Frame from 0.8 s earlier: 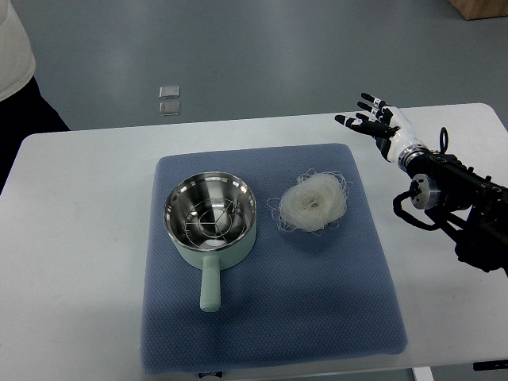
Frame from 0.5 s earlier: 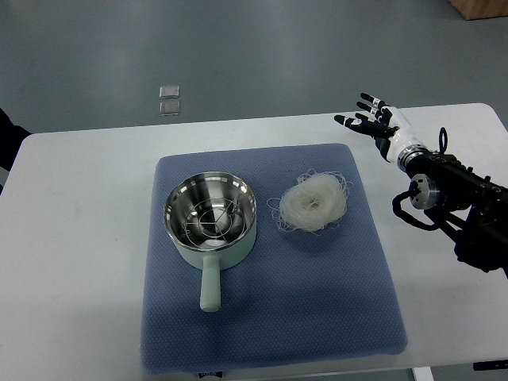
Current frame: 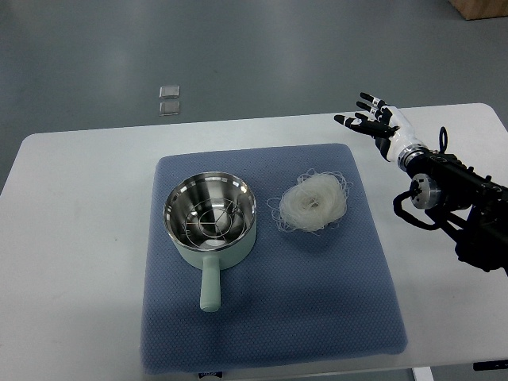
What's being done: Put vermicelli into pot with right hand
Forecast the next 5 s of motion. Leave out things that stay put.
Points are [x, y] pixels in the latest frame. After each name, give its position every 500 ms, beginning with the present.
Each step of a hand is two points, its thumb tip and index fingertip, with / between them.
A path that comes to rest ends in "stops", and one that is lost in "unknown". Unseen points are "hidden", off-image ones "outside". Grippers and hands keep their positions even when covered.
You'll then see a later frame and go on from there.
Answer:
white vermicelli bundle: [313, 202] [313, 202] [313, 202] [313, 202] [313, 202] [313, 202] [306, 185] [299, 167] [292, 150] [217, 150] [213, 192]
five-fingered robot hand: [335, 118]/[361, 94] [329, 120]/[350, 94] [333, 110]/[355, 83] [327, 128]/[326, 85] [326, 162]/[299, 113] [336, 207]/[287, 174] [325, 192]/[285, 159] [314, 176]/[282, 144] [303, 161]/[279, 129] [234, 161]/[200, 124] [232, 198]/[191, 170]

